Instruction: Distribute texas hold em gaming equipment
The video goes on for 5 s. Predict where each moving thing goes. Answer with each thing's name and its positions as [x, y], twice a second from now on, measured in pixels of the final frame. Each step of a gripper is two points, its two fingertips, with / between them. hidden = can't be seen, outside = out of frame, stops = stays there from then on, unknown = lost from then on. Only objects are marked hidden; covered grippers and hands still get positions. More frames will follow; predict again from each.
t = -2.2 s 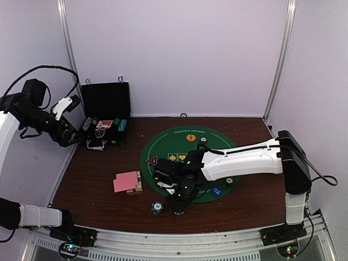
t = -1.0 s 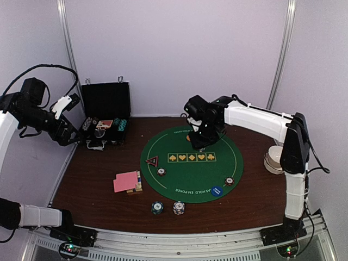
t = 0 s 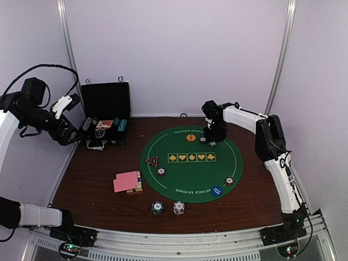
robot's right gripper: [210, 142]/[216, 141] [209, 142]/[216, 141] [208, 139]/[220, 138] [190, 142]/[206, 137] [169, 181]/[187, 168] [173, 205]/[187, 191] [172, 214]/[185, 200] [173, 215]/[184, 203] [175, 212]/[183, 203] [177, 211]/[183, 204] [176, 198]/[183, 192]

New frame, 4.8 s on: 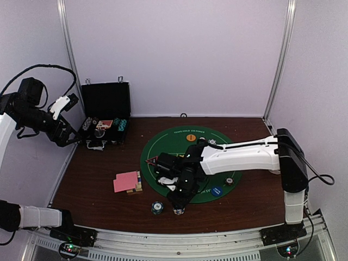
robot's right gripper: [176, 207]/[183, 200] [170, 177]/[177, 172] [167, 183]/[174, 179] [163, 185]/[175, 178] [173, 190]/[187, 180] [169, 212]/[183, 199] [172, 212]/[184, 201] [174, 213]/[184, 204] [175, 212]/[183, 204] stops

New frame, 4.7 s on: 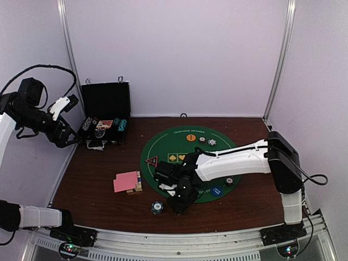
blue and white chip stack: hidden hidden [206, 183] [210, 180] [215, 179] stops
robot's right gripper: [176, 212]/[183, 206] [175, 206]/[182, 200] [197, 183]/[205, 179] [205, 181]/[213, 177] [211, 181]/[218, 177] [208, 181]/[222, 175] [170, 183]/[185, 170] [152, 209]/[167, 193] [150, 212]/[161, 198] [152, 212]/[161, 201] [153, 211]/[161, 202]

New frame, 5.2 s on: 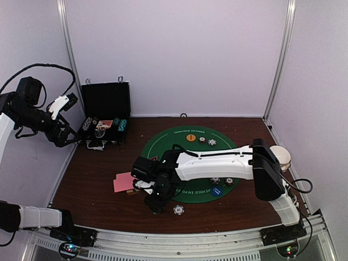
dark green chip stack: hidden hidden [157, 207] hidden hidden hidden hidden [192, 142] [192, 146] stops
robot's right gripper: [153, 211]/[160, 203] [153, 208]/[159, 202] [153, 212]/[163, 198] [155, 213]/[163, 202] [156, 211]/[161, 204] [154, 203]/[160, 196] [181, 155]/[188, 150] [190, 147]/[197, 144] [190, 146]/[196, 144] [185, 147]/[197, 143] [167, 144]/[185, 136]

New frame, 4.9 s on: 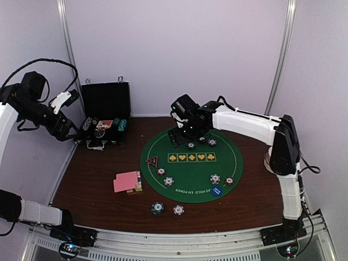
robot's left gripper: [69, 123]/[80, 134] [70, 129]/[81, 140] [69, 130]/[80, 142] [70, 129]/[80, 142] stops
robot's right gripper: [172, 143]/[189, 137] [148, 198]/[164, 180] [153, 219]/[166, 202] [152, 211]/[164, 196] [152, 213]/[162, 199] [153, 211]/[161, 201] [154, 209]/[159, 202] [153, 202]/[159, 195] [171, 192]/[177, 186] [169, 190]/[176, 185] [167, 192]/[178, 183]

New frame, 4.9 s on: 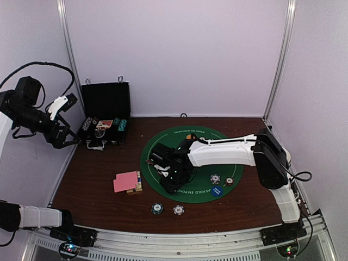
dark green chip stack: [157, 209] [157, 209] [157, 209] hidden hidden hidden hidden hidden [204, 189] stops
robot's left gripper: [69, 127]/[79, 141] [69, 127]/[79, 140] [69, 127]/[79, 140] [68, 126]/[78, 140] [68, 126]/[78, 140] [68, 125]/[78, 139] [68, 125]/[78, 139] [68, 125]/[78, 140] [68, 125]/[78, 140] [68, 126]/[78, 141] [72, 136]/[80, 152]
robot's right gripper: [168, 191]/[177, 184] [167, 191]/[178, 181] [148, 204]/[163, 188] [151, 218]/[163, 201] [153, 217]/[162, 204] [154, 214]/[162, 204] [155, 211]/[160, 205] [163, 195]/[168, 189] [200, 191]/[207, 186] [198, 190]/[204, 186] [196, 192]/[208, 184]

